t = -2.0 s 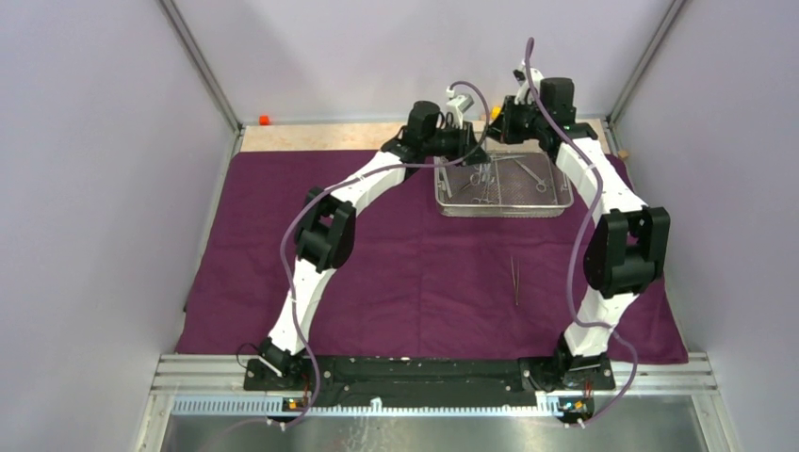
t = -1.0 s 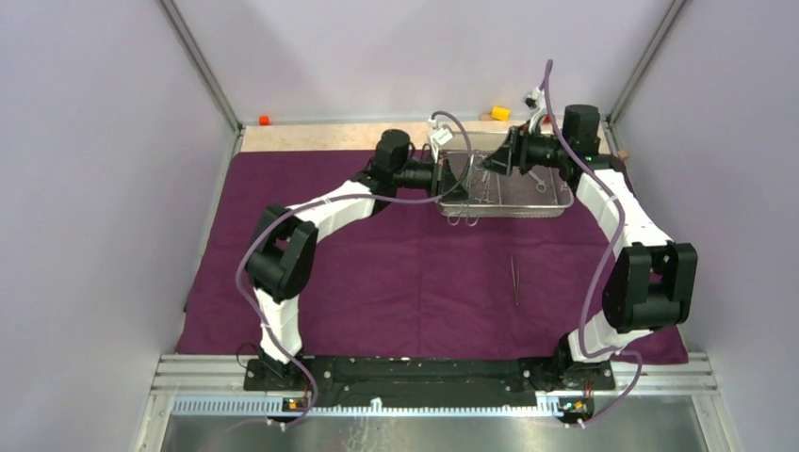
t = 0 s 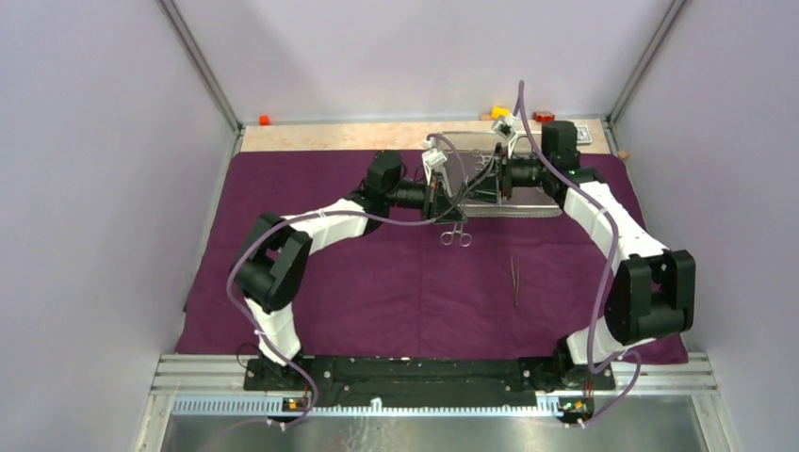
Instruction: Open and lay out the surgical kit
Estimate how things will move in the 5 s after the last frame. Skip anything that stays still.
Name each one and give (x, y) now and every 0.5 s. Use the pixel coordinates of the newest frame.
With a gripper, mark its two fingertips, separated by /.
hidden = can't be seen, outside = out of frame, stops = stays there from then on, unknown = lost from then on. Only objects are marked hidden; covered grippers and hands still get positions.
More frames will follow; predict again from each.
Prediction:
steel ring-handled forceps: (459, 218) (459, 220) (461, 236) (423, 266) (405, 277) stops
robot's left gripper: (468, 219)/(468, 219) (466, 217)/(468, 222) (435, 185)/(448, 214) (385, 177)/(406, 208) (382, 180)/(403, 210) (385, 182)/(405, 212) (386, 182)/(406, 213) (387, 183)/(406, 213) (387, 183)/(406, 214) (372, 156)/(399, 183) (382, 157)/(407, 181)
robot's right gripper: (461, 195)/(463, 189) (459, 195)/(459, 195) (457, 212)/(457, 212) (409, 249)/(409, 249) (398, 252)/(398, 252) (400, 250)/(400, 250) (403, 252)/(404, 252) (406, 253)/(410, 252) (409, 252)/(413, 250) (427, 204)/(436, 197) (458, 154)/(473, 150)

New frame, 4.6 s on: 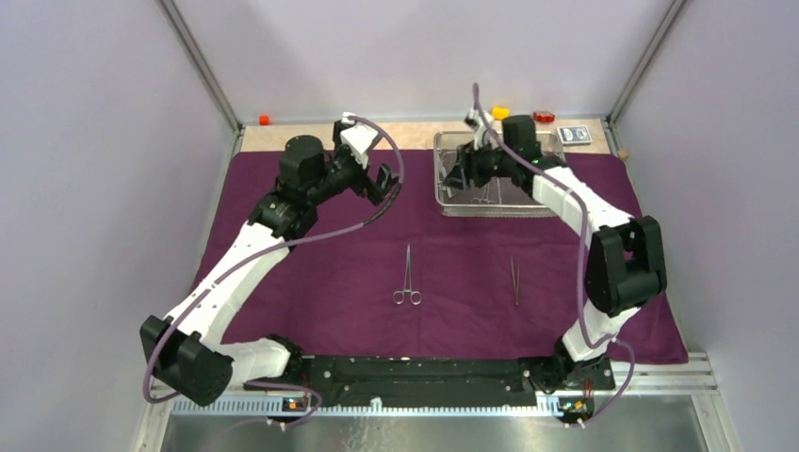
steel ring-handled forceps: (498, 159) (498, 159) (498, 159) (498, 159) (499, 163) (510, 188) (515, 189) (514, 187) (513, 185) (513, 172) (513, 169)
robot's left gripper: (373, 148)/(400, 175) (384, 157)/(409, 181) (396, 169)/(418, 192) stops
robot's right gripper: (443, 182)/(454, 175) (461, 157)/(476, 153) (476, 151)/(490, 148) (470, 156)/(483, 153) (478, 166)/(485, 163) (495, 185)/(498, 183) (520, 185)/(527, 181) (532, 189)/(538, 186) (531, 183)/(536, 181) (525, 177)/(530, 175) (525, 180)/(525, 180)

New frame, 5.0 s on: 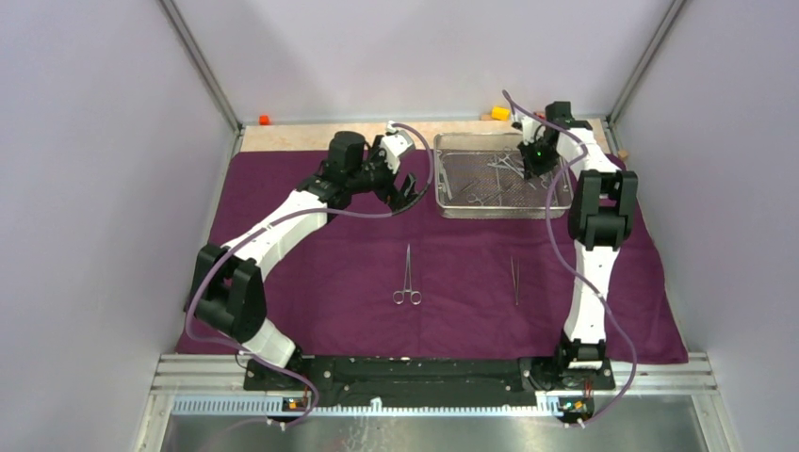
steel ring-handled forceps: (513, 169) (511, 169) (508, 167) (496, 168) (475, 174) (442, 195) (433, 194) (425, 191) (411, 188) (397, 185) (399, 186)
robot's left gripper: (400, 171)/(419, 196) (400, 173)/(420, 197) (400, 173)/(419, 197) (403, 169)/(422, 193) (408, 165)/(425, 175) (425, 179)/(434, 177) (431, 186)/(433, 185) (431, 188)/(431, 188) (396, 160)/(396, 160) (392, 186)/(392, 186) (397, 191)/(397, 191)
robot's right gripper: (525, 180)/(525, 180) (519, 180)/(522, 179) (519, 179)/(519, 179) (515, 167)/(515, 167) (488, 191)/(488, 191) (461, 204)/(461, 204) (456, 205)/(456, 205) (456, 205)/(457, 203) (437, 171)/(454, 164) (415, 184)/(426, 189) (413, 180)/(419, 188)

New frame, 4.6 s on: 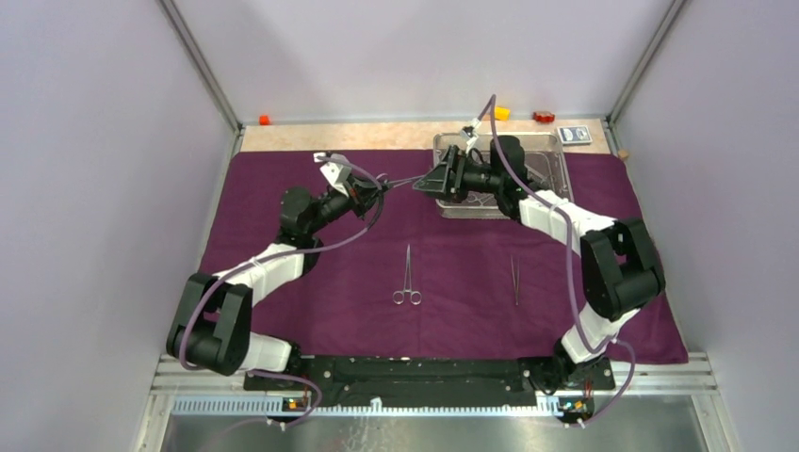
steel ring-handled forceps: (397, 184) (400, 187) (404, 191) (405, 192) (407, 193) (413, 200) (419, 211) (416, 217) (412, 222) (397, 247) (378, 277)
robot's left gripper: (392, 183)/(392, 183) (398, 193)/(398, 193) (401, 192)/(401, 192) (399, 194)/(399, 194) (399, 196)/(399, 196) (386, 184)/(407, 214) (412, 180)/(425, 203) (423, 208)/(427, 216) (426, 215)/(426, 215) (399, 260)/(399, 260) (389, 272)/(389, 272)
robot's right gripper: (414, 185)/(424, 192) (414, 180)/(419, 187) (422, 175)/(422, 177) (424, 173)/(424, 176) (426, 172)/(426, 172) (431, 179)/(431, 179) (425, 195)/(425, 195) (428, 197)/(428, 197) (428, 196)/(428, 196) (436, 185)/(445, 183) (446, 192)/(455, 188)

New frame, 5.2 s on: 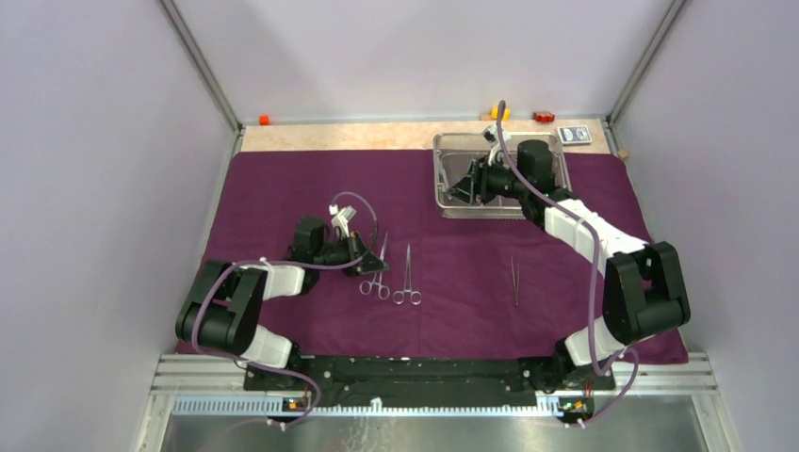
robot's left gripper: (388, 266)/(388, 266) (386, 265)/(386, 265) (383, 273)/(385, 272) (381, 272)/(386, 269) (380, 271)/(387, 267) (378, 270)/(387, 266) (378, 270)/(390, 265) (378, 269)/(390, 265) (376, 269)/(391, 264) (372, 265)/(388, 261) (353, 215)/(378, 218)
robot's right gripper: (447, 190)/(456, 186) (447, 190)/(457, 186) (449, 190)/(459, 185) (450, 190)/(459, 186) (450, 190)/(459, 186) (450, 190)/(459, 186) (450, 191)/(459, 187) (450, 191)/(459, 187) (451, 192)/(460, 188) (454, 189)/(464, 185) (481, 155)/(495, 151)

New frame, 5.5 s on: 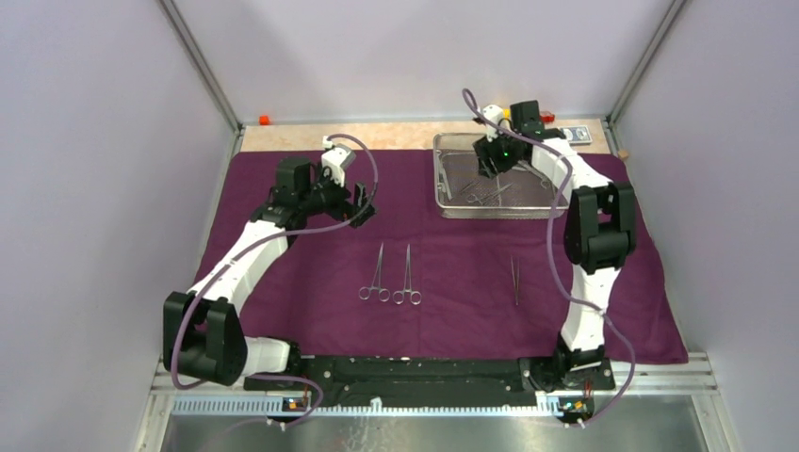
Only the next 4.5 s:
wire mesh instrument tray: (502, 176) (503, 176) (505, 176) (511, 175) (518, 174) (521, 174) (521, 174) (519, 173) (515, 172) (511, 172)
robot's right gripper: (479, 173)/(492, 164) (459, 186)/(469, 174) (455, 189)/(461, 181) (475, 190)/(482, 183) (486, 175)/(499, 163) (487, 188)/(503, 181) (488, 192)/(502, 187) (492, 188)/(497, 186) (490, 185)/(492, 185) (487, 175)/(488, 174)

